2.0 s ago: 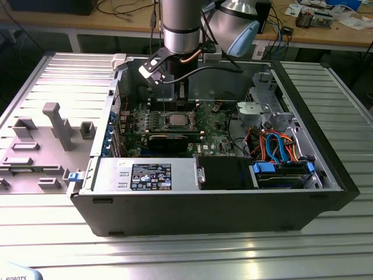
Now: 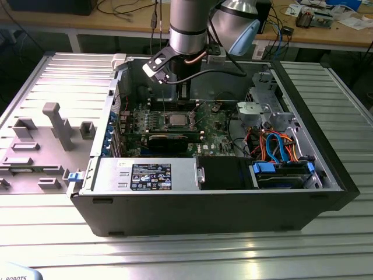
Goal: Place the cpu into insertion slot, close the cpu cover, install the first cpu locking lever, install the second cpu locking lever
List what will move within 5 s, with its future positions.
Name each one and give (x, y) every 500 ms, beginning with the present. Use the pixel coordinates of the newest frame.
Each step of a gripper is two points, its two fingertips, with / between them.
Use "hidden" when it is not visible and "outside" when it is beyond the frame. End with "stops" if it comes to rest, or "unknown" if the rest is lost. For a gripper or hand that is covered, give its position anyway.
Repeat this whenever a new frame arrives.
gripper: (182, 109)/(182, 109) (181, 107)/(181, 107) (181, 107)/(181, 107) (182, 107)/(182, 107) (182, 106)/(182, 106) (182, 104)/(182, 104) (183, 104)/(183, 104) (184, 105)/(184, 104) (184, 104)/(184, 104) (184, 103)/(184, 103) (188, 103)/(188, 103)

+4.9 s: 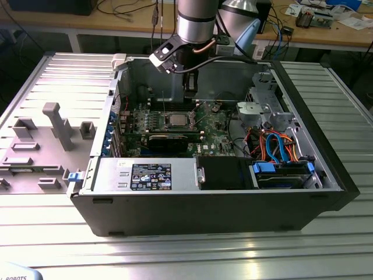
gripper: (187, 103)/(187, 103) (190, 104)/(190, 103) (194, 104)/(194, 104) (196, 104)/(196, 104) (196, 104)/(196, 104) (196, 104)/(196, 104) (198, 104)/(198, 104) (200, 104)/(200, 104) (202, 104)/(202, 104) (204, 104)/(204, 104) (207, 104)/(207, 103)

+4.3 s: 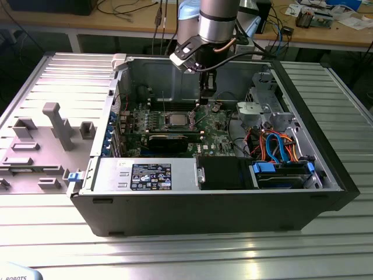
gripper: (203, 104)/(203, 104) (205, 104)/(205, 104) (208, 103)/(208, 103) (211, 103)/(211, 103) (213, 103)/(213, 103) (214, 105)/(214, 105) (214, 108)/(214, 107) (214, 110)/(214, 110) stops

